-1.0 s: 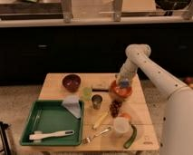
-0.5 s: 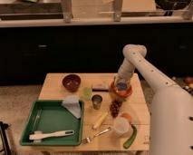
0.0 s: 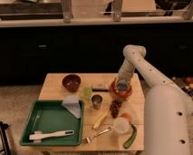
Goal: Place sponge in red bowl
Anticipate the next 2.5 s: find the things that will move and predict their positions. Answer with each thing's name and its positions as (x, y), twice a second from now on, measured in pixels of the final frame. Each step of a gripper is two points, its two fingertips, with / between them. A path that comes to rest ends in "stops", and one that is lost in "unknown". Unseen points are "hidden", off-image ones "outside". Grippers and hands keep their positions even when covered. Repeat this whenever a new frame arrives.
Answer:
robot's right gripper: (121, 90)/(120, 89) (122, 90)/(121, 90) (123, 91)/(120, 90) (128, 92)/(115, 87) (130, 92)/(113, 86) (130, 92)/(113, 86)

